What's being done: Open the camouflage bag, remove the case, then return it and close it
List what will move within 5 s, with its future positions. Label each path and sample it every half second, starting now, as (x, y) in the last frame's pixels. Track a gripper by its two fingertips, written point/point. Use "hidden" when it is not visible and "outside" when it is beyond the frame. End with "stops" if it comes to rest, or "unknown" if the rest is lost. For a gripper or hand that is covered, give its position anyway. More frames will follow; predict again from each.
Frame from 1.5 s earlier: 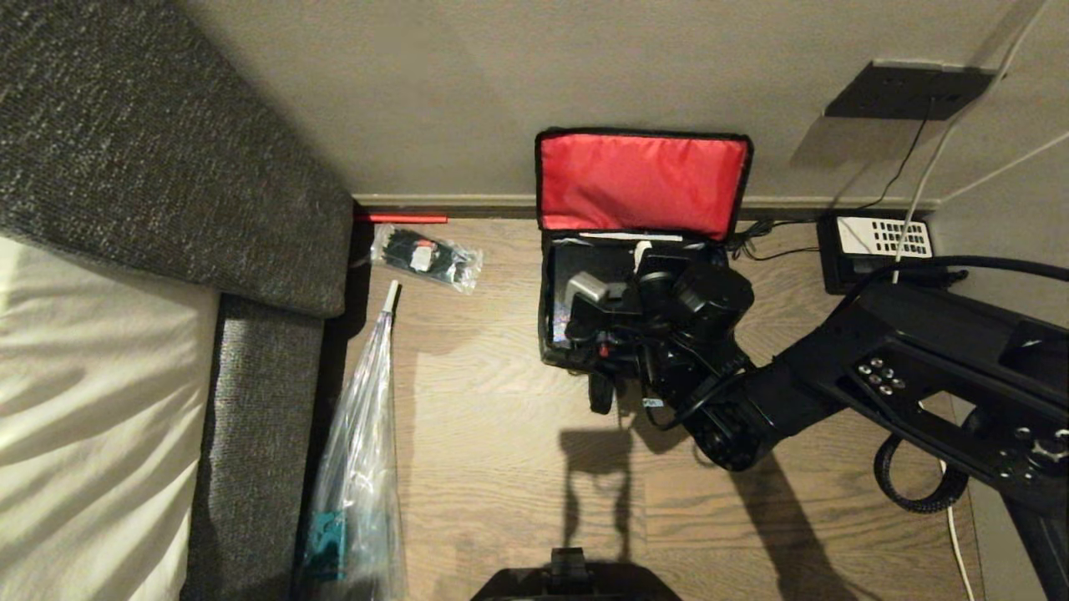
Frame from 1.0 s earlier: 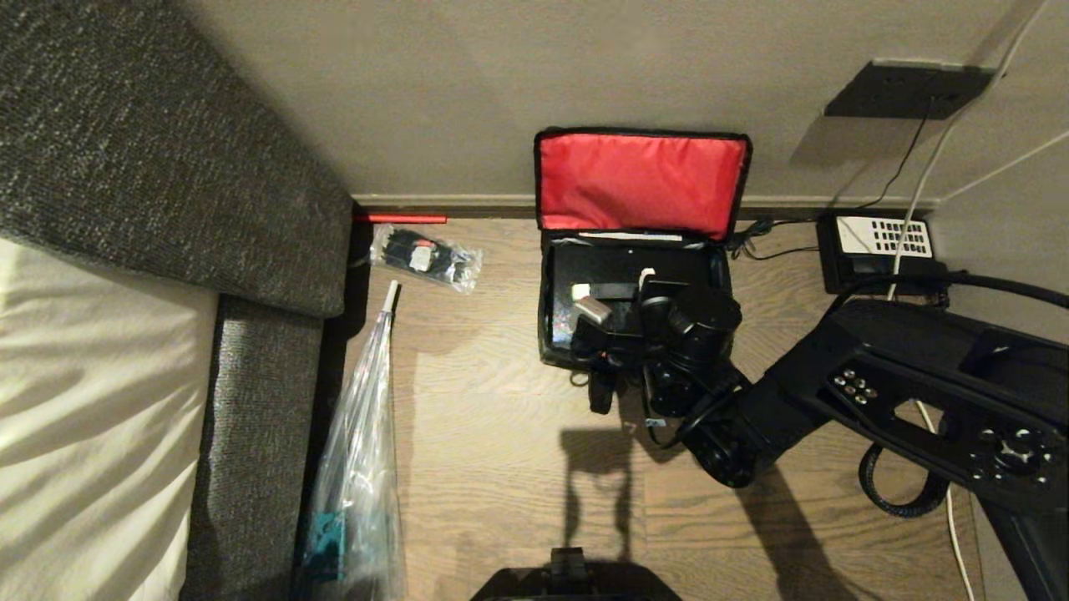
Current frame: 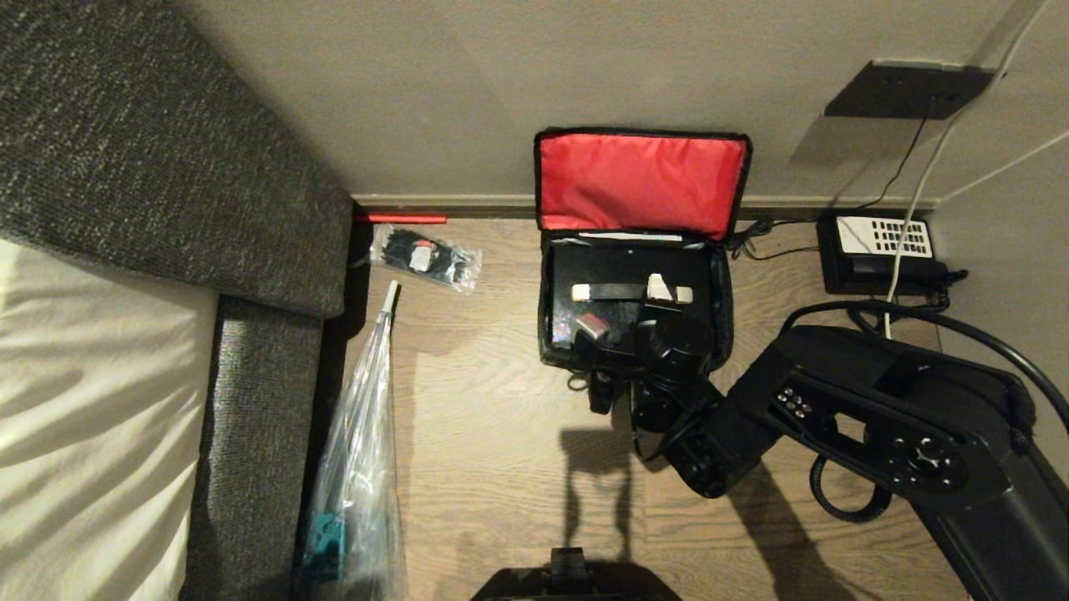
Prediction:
robot's right gripper: (636, 318)/(647, 279) (630, 322)/(646, 277) (635, 307)/(654, 262) (637, 296)/(659, 251) (638, 292)/(660, 248) (636, 286)/(660, 244) (636, 290)/(660, 249) (634, 290)/(658, 250) (639, 287)/(652, 264) (644, 278)/(646, 275) (646, 270)/(647, 268)

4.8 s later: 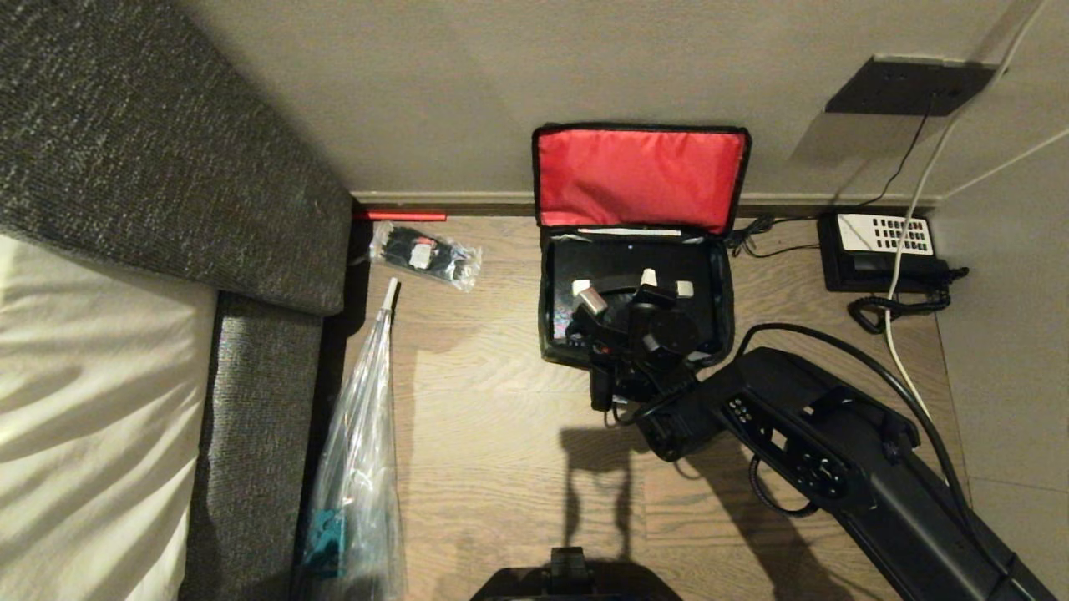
camouflage bag with red-lined lid: (640, 245) (633, 238) (627, 231) (623, 224) (631, 220) stops
black case with handle: (635, 296) (631, 281) (628, 267) (628, 250) (647, 229) (669, 220) (703, 215) (766, 210) (803, 210) (834, 212) (860, 216)
robot's right gripper: (645, 275)/(646, 273) (642, 249)/(643, 246) (633, 223)/(634, 221) (633, 200)/(634, 196) (653, 165)/(654, 161) (681, 145)/(683, 141) (726, 139)/(729, 134) (806, 124)/(810, 119) (884, 131)/(889, 126) (924, 139)/(929, 134) (928, 145)/(933, 140)

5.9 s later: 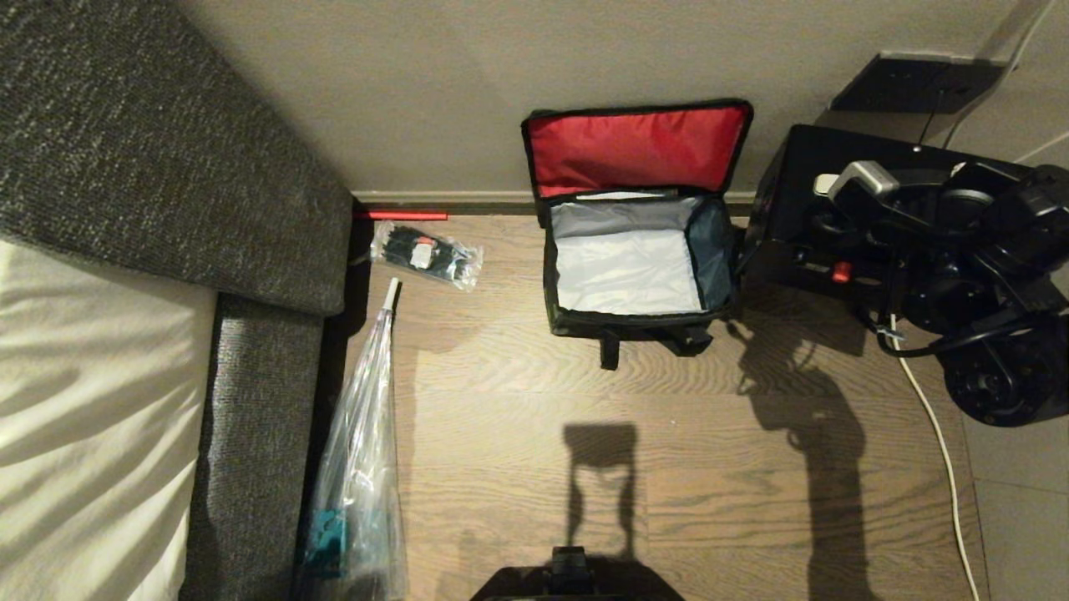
black case with handle: (880, 227) (885, 240) (873, 264) (850, 282) (827, 293) (818, 305) (815, 315) stops
robot's right gripper: (975, 151)/(980, 146) (986, 167)/(991, 162) (968, 197)/(972, 193) (924, 218)/(927, 215) (883, 238)/(886, 235) (872, 256)/(875, 253) (868, 276)/(870, 273) (845, 327)/(864, 299) (833, 395)/(859, 349) (872, 374)/(874, 372) (950, 416)/(952, 415)

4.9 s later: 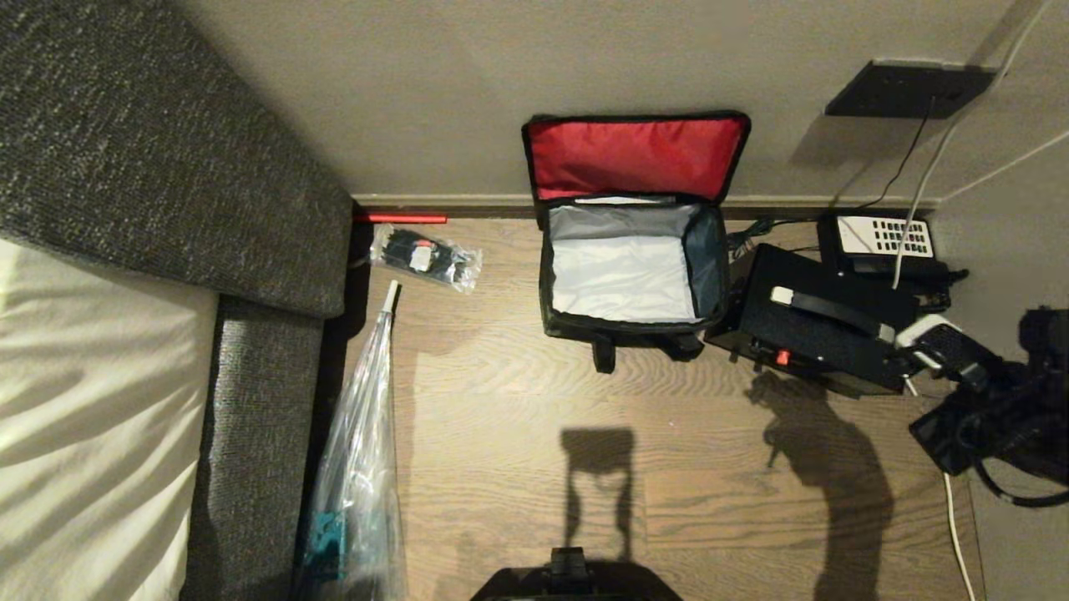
robot's right gripper: (917, 396)/(919, 395) (1041, 519)/(1044, 518) outside outside outside outside outside outside outside (855, 450)/(856, 449) outside

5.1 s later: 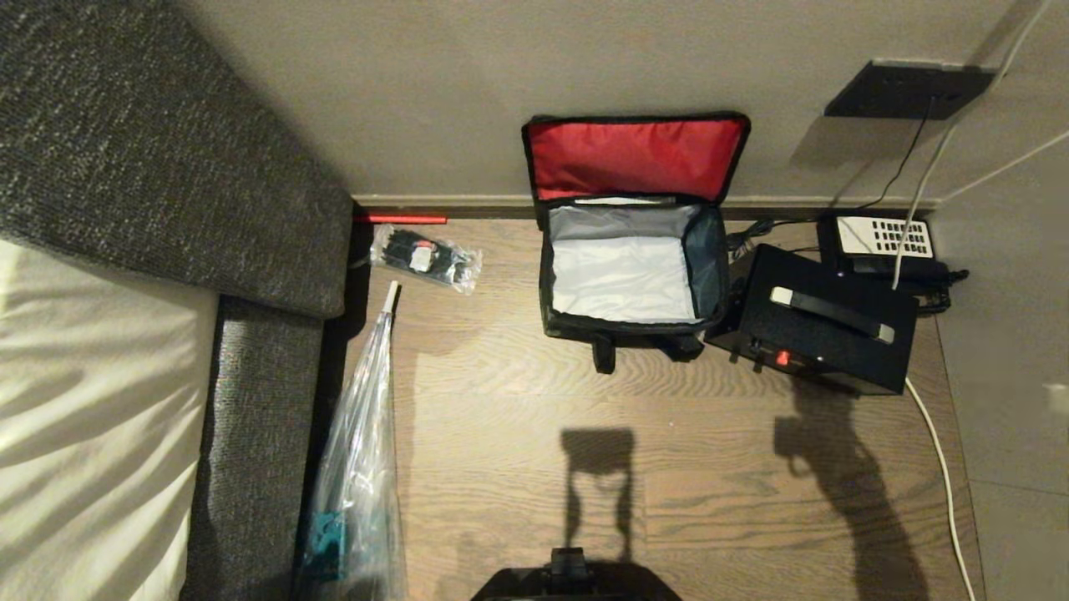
robot's right gripper: (1043, 393)/(1045, 393) (801, 303)/(824, 299) (818, 343)/(867, 321) (879, 307)/(937, 256) (849, 309)/(904, 255) (851, 327)/(902, 273) (837, 340)/(883, 289) (826, 338)/(869, 288) (826, 320)/(869, 270) (826, 311)/(870, 262) (829, 308)/(871, 263)

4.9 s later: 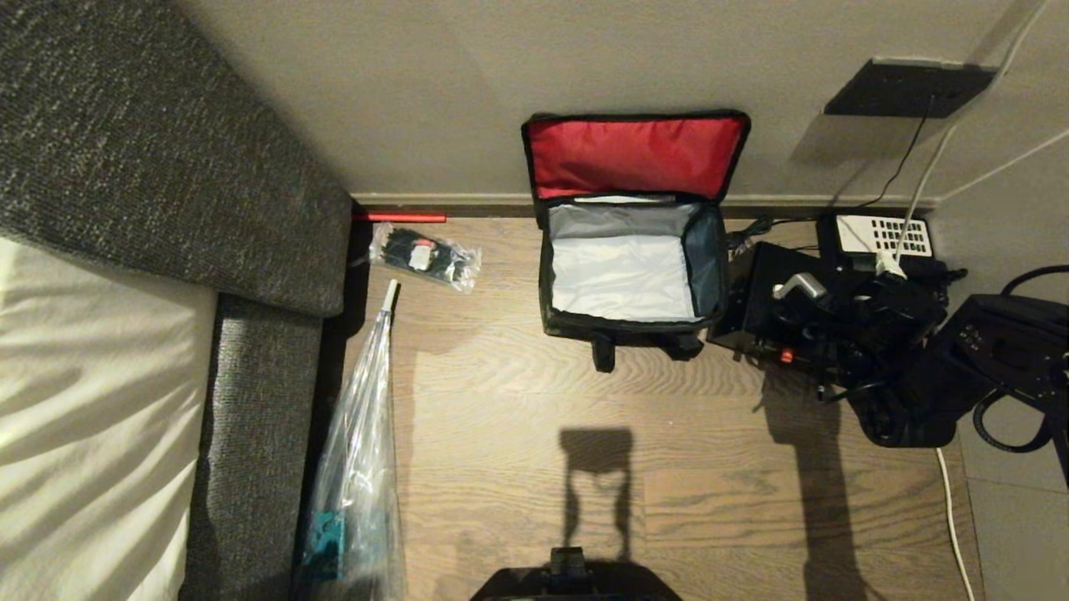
black case with handle: (815, 316) (817, 317) (818, 313) (837, 282) (853, 249) (859, 226) (860, 211) (862, 195) (844, 193) (813, 202) (760, 210)
robot's right gripper: (828, 307)/(872, 260) (838, 307)/(856, 287) (848, 284)/(852, 281) (879, 235)/(883, 230) (908, 194)/(912, 189) (924, 143)/(929, 137) (929, 105)/(936, 97) (935, 102)/(943, 94) (919, 114)/(926, 106) (861, 125)/(868, 117) (796, 138)/(802, 130)

